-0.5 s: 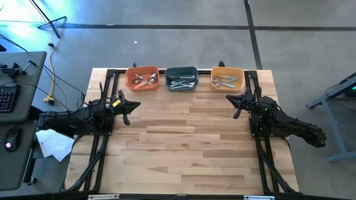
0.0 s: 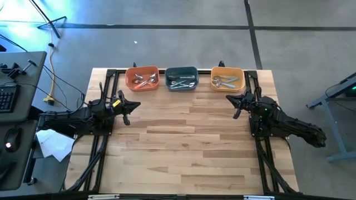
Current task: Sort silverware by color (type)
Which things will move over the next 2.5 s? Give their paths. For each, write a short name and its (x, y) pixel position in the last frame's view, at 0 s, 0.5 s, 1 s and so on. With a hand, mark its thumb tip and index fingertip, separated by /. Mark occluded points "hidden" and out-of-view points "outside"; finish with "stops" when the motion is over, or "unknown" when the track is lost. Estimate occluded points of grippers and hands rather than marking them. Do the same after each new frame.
black-gloved hand: (1, 170)/(11, 164) (1, 138)/(11, 130) stops

